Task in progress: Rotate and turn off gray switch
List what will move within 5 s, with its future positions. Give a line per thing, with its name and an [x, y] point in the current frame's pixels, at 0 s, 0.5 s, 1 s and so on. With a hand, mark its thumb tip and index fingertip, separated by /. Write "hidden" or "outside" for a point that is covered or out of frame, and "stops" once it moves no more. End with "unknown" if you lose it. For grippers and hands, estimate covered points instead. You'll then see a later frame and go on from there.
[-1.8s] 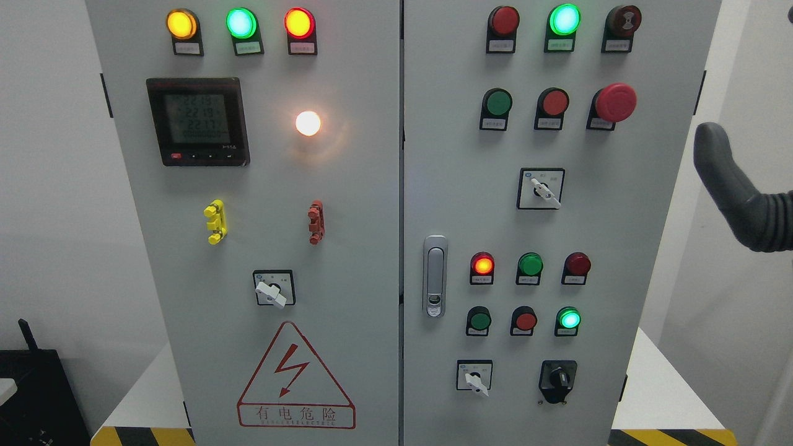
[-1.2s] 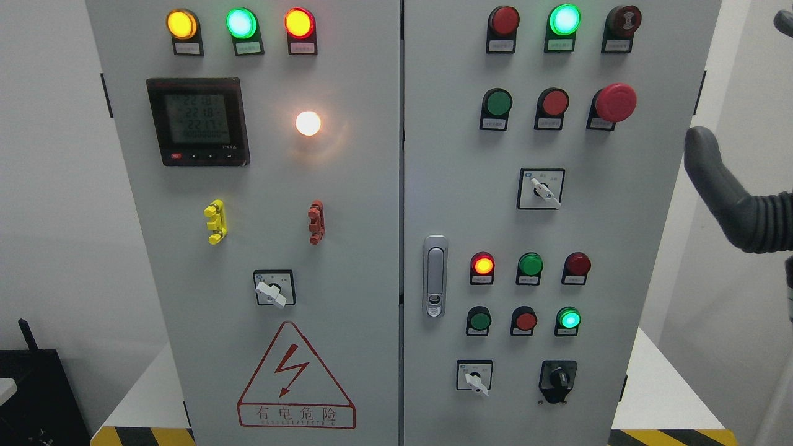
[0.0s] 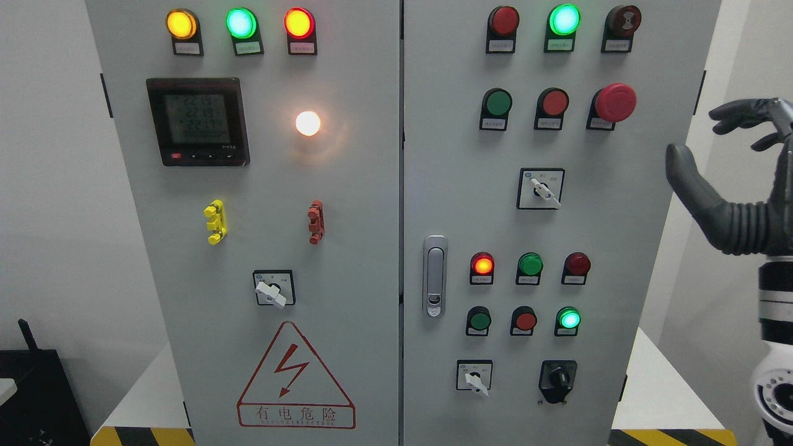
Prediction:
gray five-fingered robot hand: [677, 146]/[710, 114] [631, 175]/[660, 172] [595, 194]/[622, 198] [567, 199]/[596, 203] [548, 199]/[580, 202] [538, 197]/[571, 199] [533, 196]/[567, 196] [530, 195]/[564, 195] stops

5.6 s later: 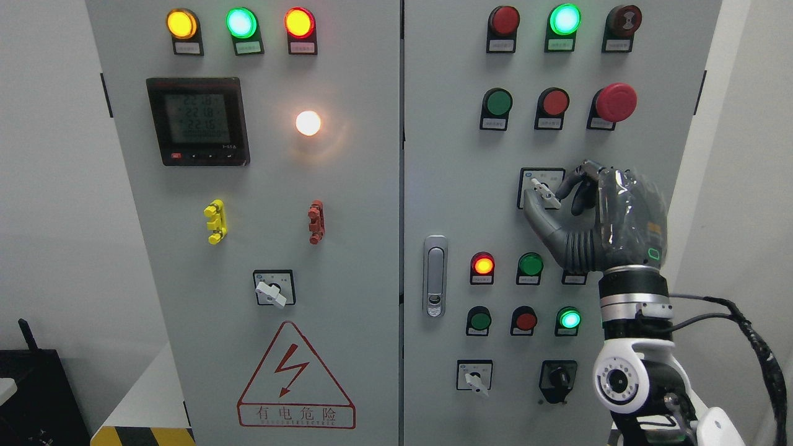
gray five-fingered robot hand: [529, 192]/[558, 196] [529, 191]/[557, 196] [528, 190]/[555, 197] [528, 189]/[554, 198] [527, 188]/[553, 201] [524, 187]/[549, 204] [523, 187]/[546, 209] [522, 185]/[546, 210] [522, 185]/[545, 211] [529, 184]/[550, 210] [536, 183]/[555, 209]

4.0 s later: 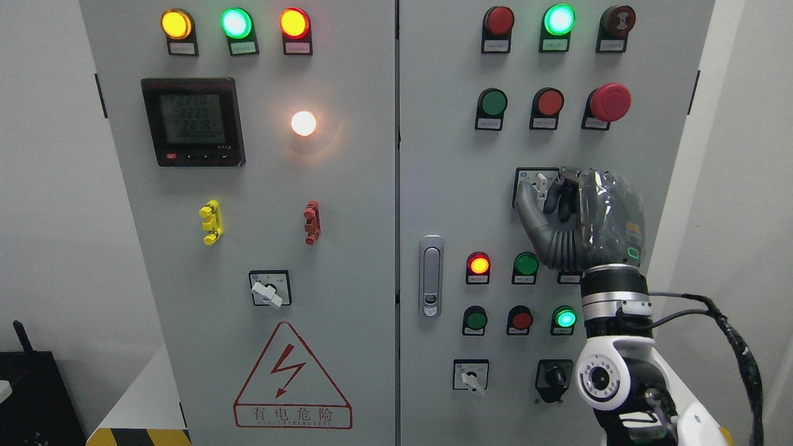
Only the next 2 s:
gray five-fingered robot hand: [522, 185]/[545, 211] [529, 184]/[550, 210] [536, 183]/[555, 209] [544, 182]/[560, 208] [550, 230]/[560, 207]

